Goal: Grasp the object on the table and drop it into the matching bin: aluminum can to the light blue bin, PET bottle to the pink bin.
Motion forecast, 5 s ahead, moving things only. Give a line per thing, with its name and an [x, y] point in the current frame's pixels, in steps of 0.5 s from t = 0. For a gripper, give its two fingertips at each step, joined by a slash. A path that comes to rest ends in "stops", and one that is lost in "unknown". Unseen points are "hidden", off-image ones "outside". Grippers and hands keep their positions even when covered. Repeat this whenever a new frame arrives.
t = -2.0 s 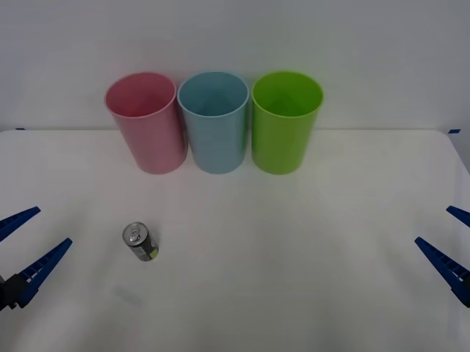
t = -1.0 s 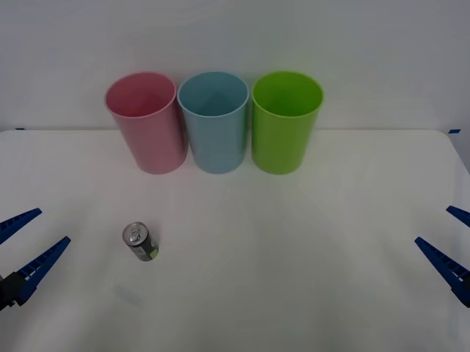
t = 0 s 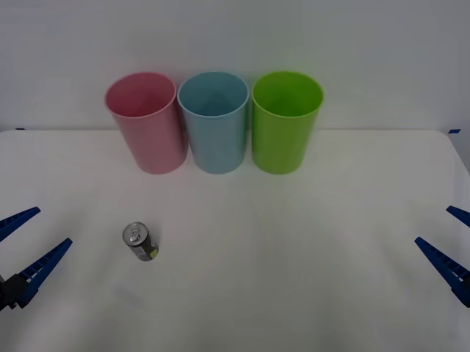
robot's left gripper: [67, 241]/[38, 212] [78, 247]/[49, 220] [79, 261]/[49, 231] [91, 281]/[60, 251] [109, 283]/[77, 254] [128, 275]/[95, 250] [144, 268]/[111, 244] [152, 262]/[118, 240] [161, 255]/[128, 235] [171, 250]/[139, 230] [172, 248]/[141, 229]

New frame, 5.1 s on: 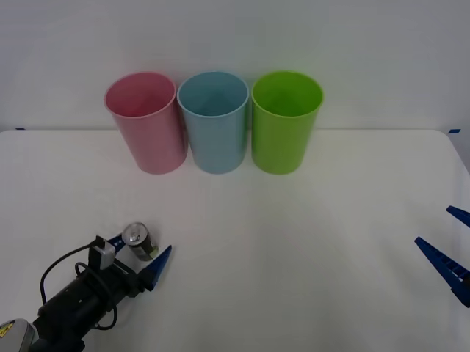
black aluminum can: [140, 241] [143, 244] [135, 245] [114, 241] [100, 225] [90, 182] [99, 134] [121, 92] [138, 66] [163, 50] [188, 38]
robot's left gripper: [168, 246]/[144, 231] [156, 239]/[153, 237] [146, 240]/[143, 238] [128, 234]/[125, 233] [116, 213]/[114, 212] [107, 173]/[104, 172] [115, 123]/[112, 122] [141, 85]/[138, 85] [149, 59]/[146, 59] [176, 44]/[173, 44] [201, 34]/[198, 34]

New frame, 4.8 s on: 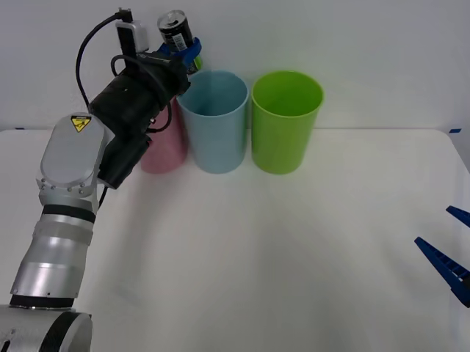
black aluminum can: [180, 42] [200, 32] [205, 38] [209, 54] hidden hidden hidden hidden hidden hidden hidden
robot's left gripper: [192, 38]/[189, 38] [212, 29]/[209, 28] [215, 29]/[212, 28] [232, 33]/[197, 25] [238, 38]/[197, 30] [224, 49]/[183, 42] [195, 68]/[154, 62] [155, 99]/[116, 90] [122, 138]/[87, 122] [92, 179]/[55, 155] [65, 207]/[28, 178]

